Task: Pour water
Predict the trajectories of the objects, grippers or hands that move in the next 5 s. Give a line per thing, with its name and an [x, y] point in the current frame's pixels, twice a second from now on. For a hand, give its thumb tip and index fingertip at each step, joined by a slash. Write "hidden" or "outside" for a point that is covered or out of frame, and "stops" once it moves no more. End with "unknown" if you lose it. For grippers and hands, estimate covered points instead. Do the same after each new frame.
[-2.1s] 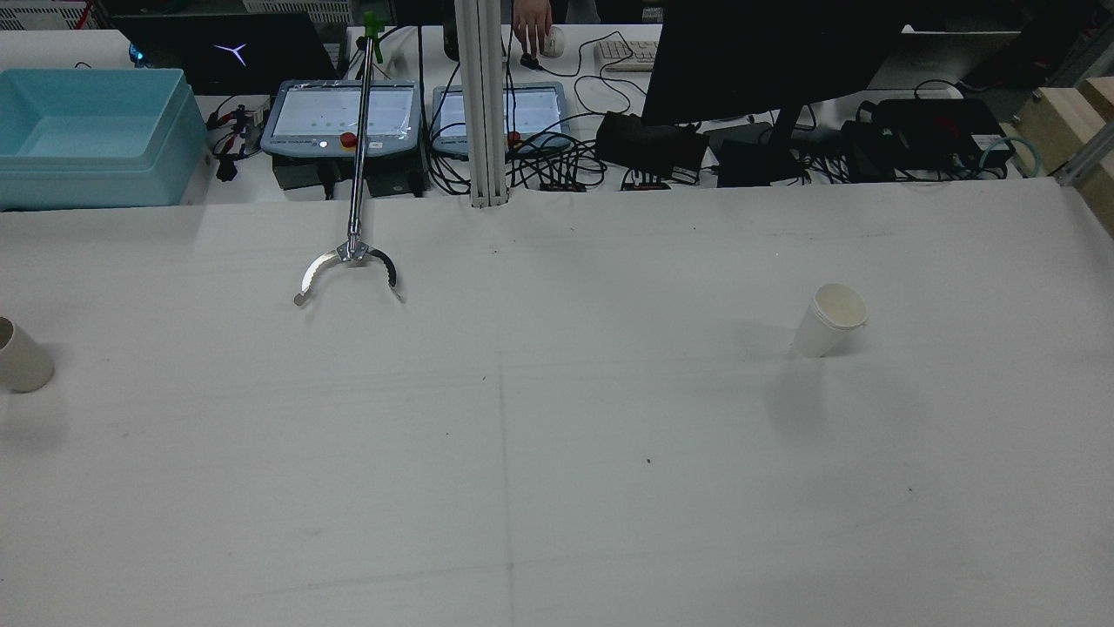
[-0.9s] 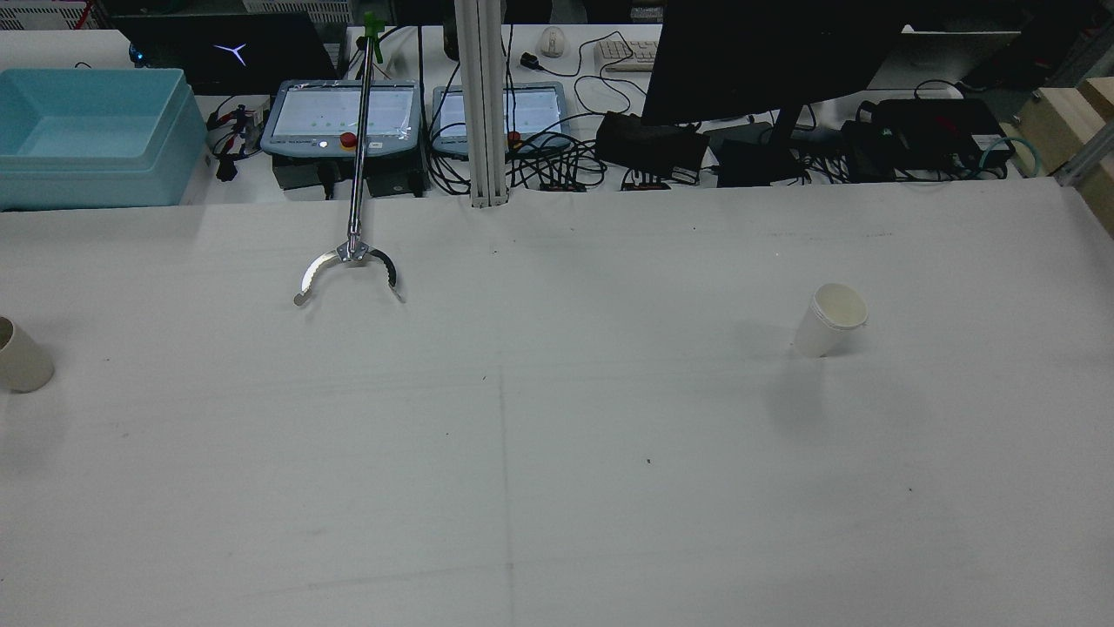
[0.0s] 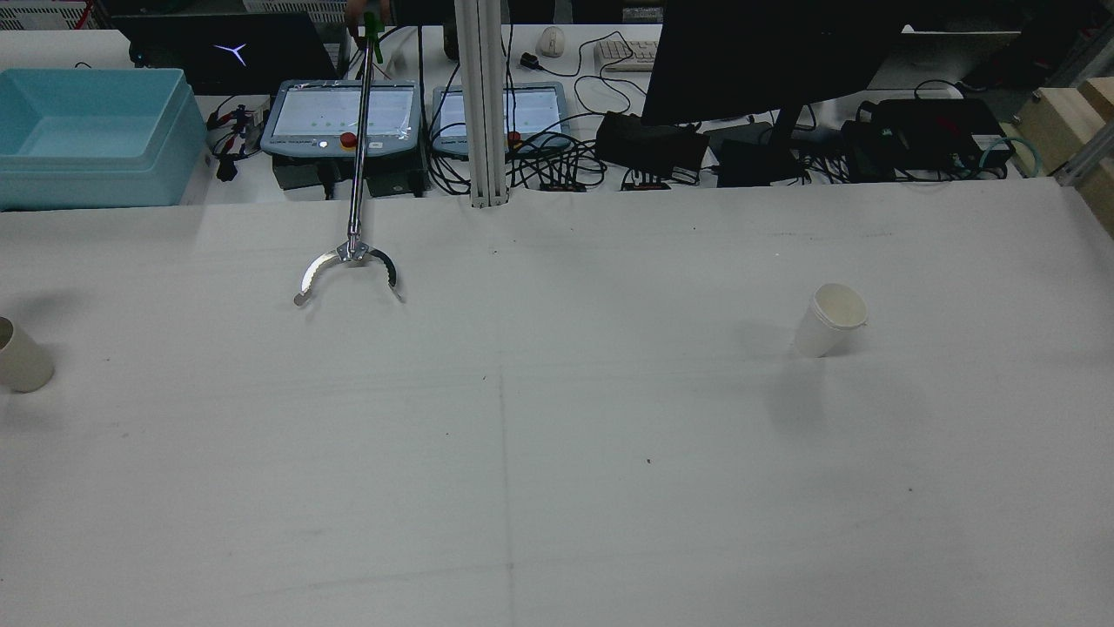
metal reacher grabber tool: [359, 171] [343, 44] hidden hidden hidden hidden hidden hidden hidden hidden hidden
robot's left hand: outside outside outside outside outside outside outside outside outside outside [9, 341]

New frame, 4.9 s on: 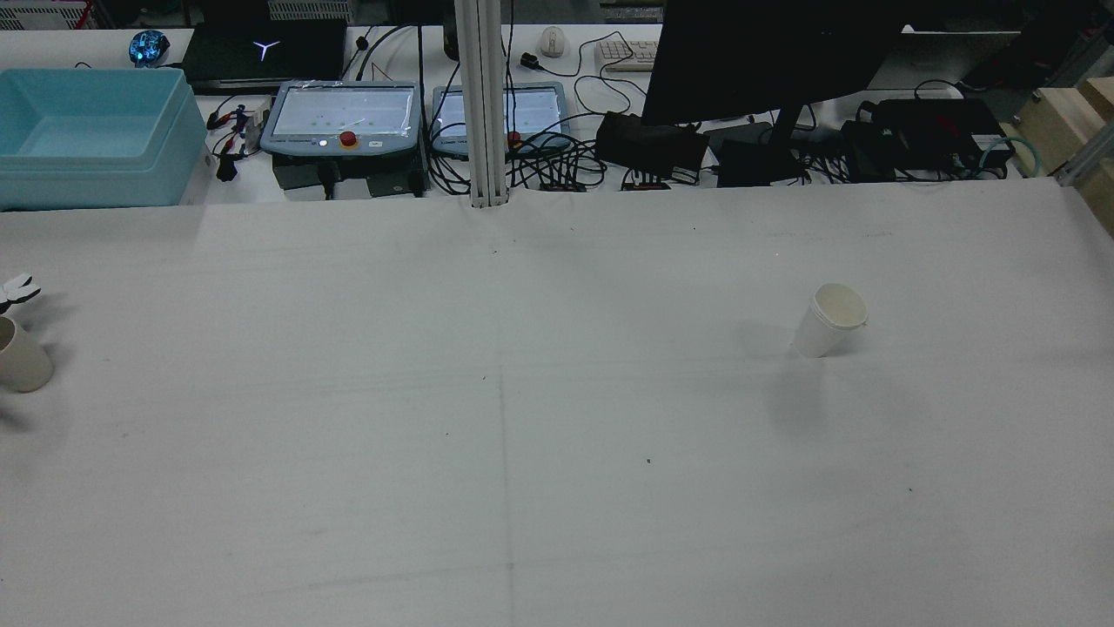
beige paper cup: [14, 354] [14, 354] [14, 354] [11, 357] [12, 354] [21, 345] [35, 322] [40, 315] stops
left robot hand: [0, 399]/[31, 275] [0, 400]/[31, 274] [3, 407]/[35, 273] [21, 388]/[37, 275] [22, 382]/[37, 274] [31, 371]/[47, 267] [52, 350]/[70, 245] [56, 343]/[73, 240] [56, 339]/[75, 235] stops
right robot hand: outside outside outside outside outside outside outside outside outside [1007, 328]/[991, 224] [950, 342]/[935, 239]

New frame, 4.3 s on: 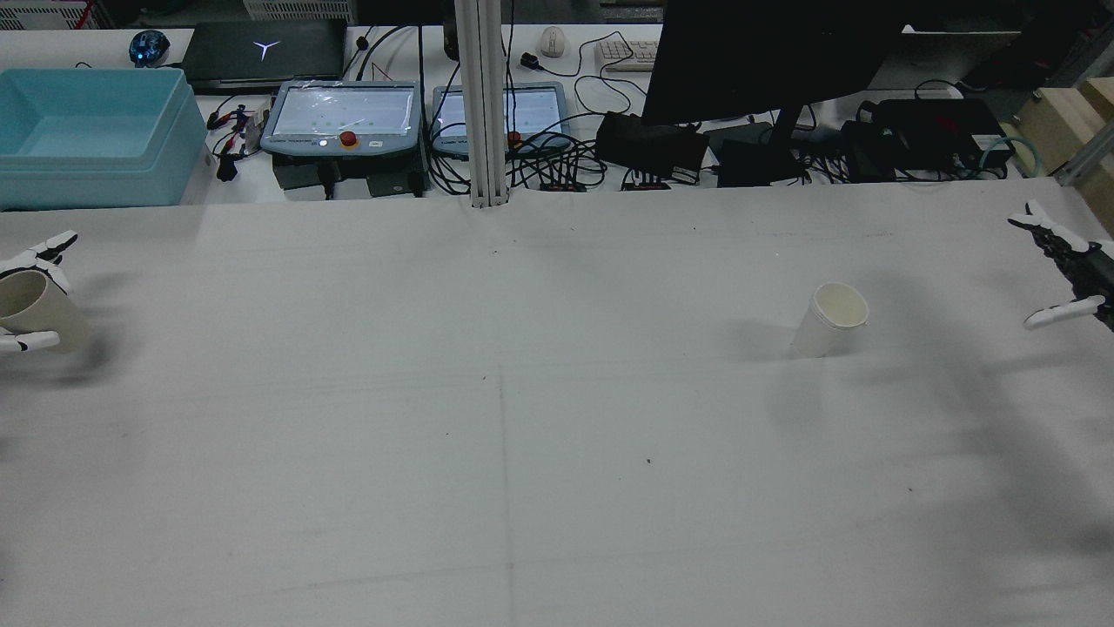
right robot hand: [1025, 324]/[1008, 219] [968, 338]/[953, 234] [910, 352]/[898, 249] [854, 366]/[844, 263] [835, 372]/[827, 270] [826, 370]/[820, 269] [818, 366]/[814, 267] [807, 363]/[803, 270] [795, 360]/[787, 284] [800, 354]/[786, 290] [811, 348]/[790, 294]

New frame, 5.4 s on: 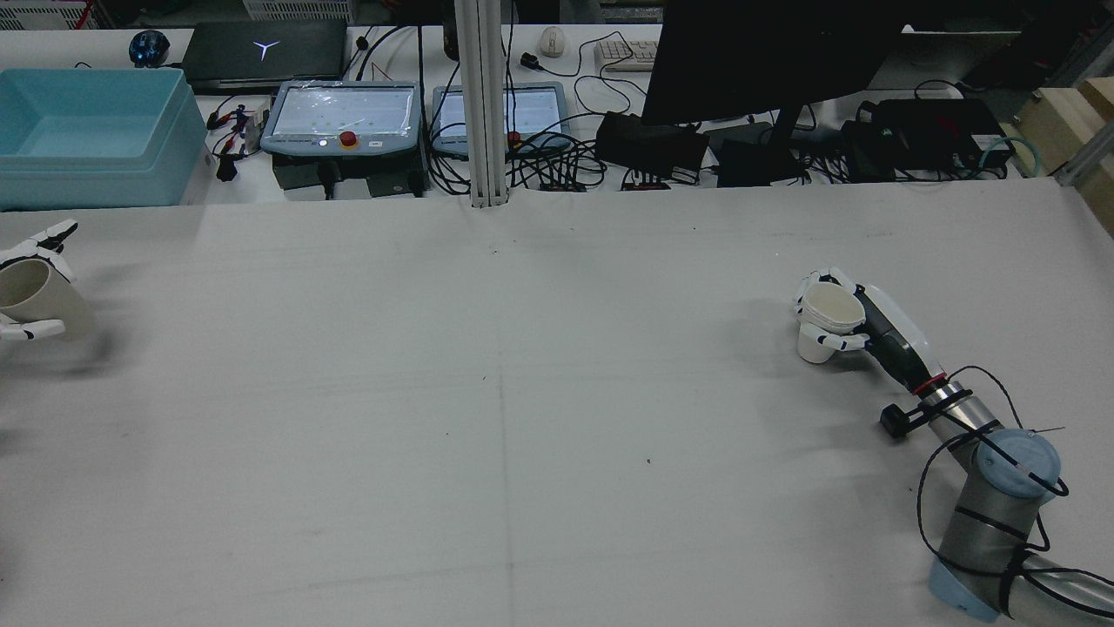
beige paper cup: [42, 298] [101, 286] [161, 273] [319, 293] [494, 340] [573, 333] [591, 318] [596, 311] [593, 302] [564, 288] [482, 264]
white paper cup: [829, 322] [862, 292] [896, 261] [936, 210] [913, 179] [825, 165] [739, 180] [699, 222] [738, 212] [868, 151] [1033, 121]
left robot hand: [63, 326]/[77, 221] [121, 314]/[138, 211] [180, 303]/[198, 201] [336, 325]/[360, 225] [511, 377]/[534, 272] [588, 375]/[605, 265] [605, 358]/[618, 247] [609, 350]/[622, 238] [608, 341]/[621, 229] [583, 329]/[596, 220] [502, 302]/[514, 197]
right robot hand: [816, 338]/[797, 300] [849, 308]/[828, 271] [882, 278]/[858, 243] [919, 233]/[893, 195] [893, 210]/[870, 169] [807, 201]/[789, 148] [724, 224]/[707, 146] [691, 266]/[671, 182] [728, 258]/[709, 172] [845, 196]/[828, 129] [998, 157]/[981, 118]

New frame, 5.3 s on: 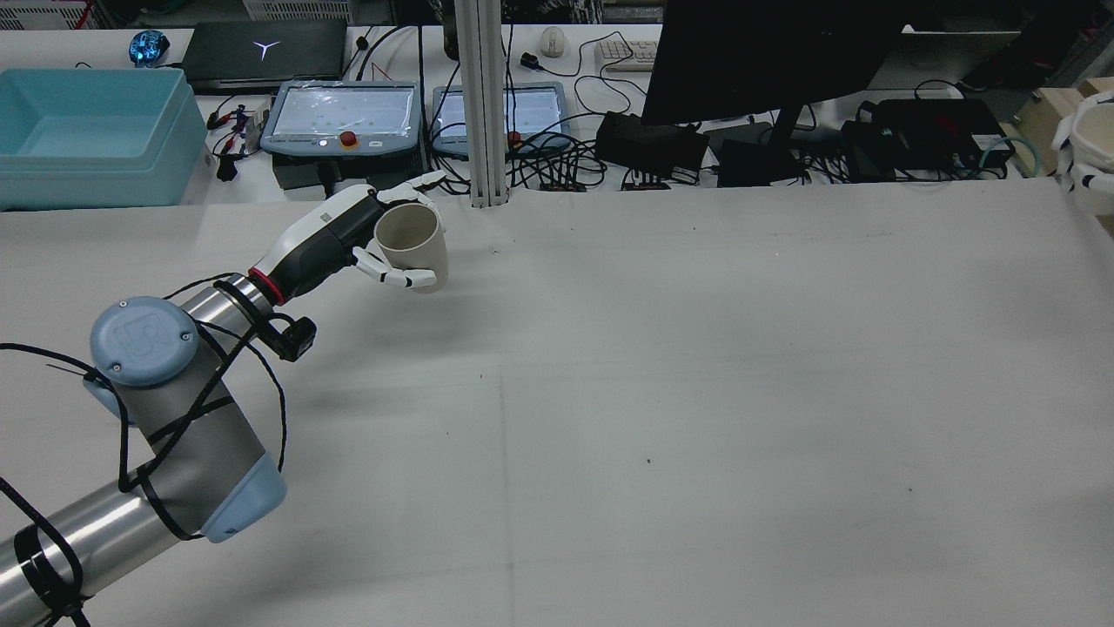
beige paper cup: [413, 246] [319, 261] [225, 276] [172, 309] [157, 324] stops
white paper cup: [1107, 145] [1110, 195] [1112, 246] [1112, 247] [1103, 244] [1102, 244] [1102, 244] [1101, 246] [1084, 247] [1020, 252] [976, 252]
left robot hand: [433, 279]/[444, 174] [340, 293]/[352, 189] [247, 307]/[259, 205] [194, 338]/[205, 239] [178, 354]/[187, 257] [176, 355]/[184, 260] [173, 365]/[185, 259] [148, 375]/[174, 252] [108, 347]/[134, 221] outside outside
right robot hand: [1070, 176]/[1055, 141] [1092, 224]/[1079, 190] [1112, 272]/[1102, 239] [1088, 265]/[1077, 237] [1080, 263]/[1071, 234] [1079, 263]/[1070, 233] [1079, 263]/[1070, 234] [1078, 265]/[1070, 235] [1059, 266]/[1051, 237] [995, 274]/[988, 240] [953, 275]/[948, 235]

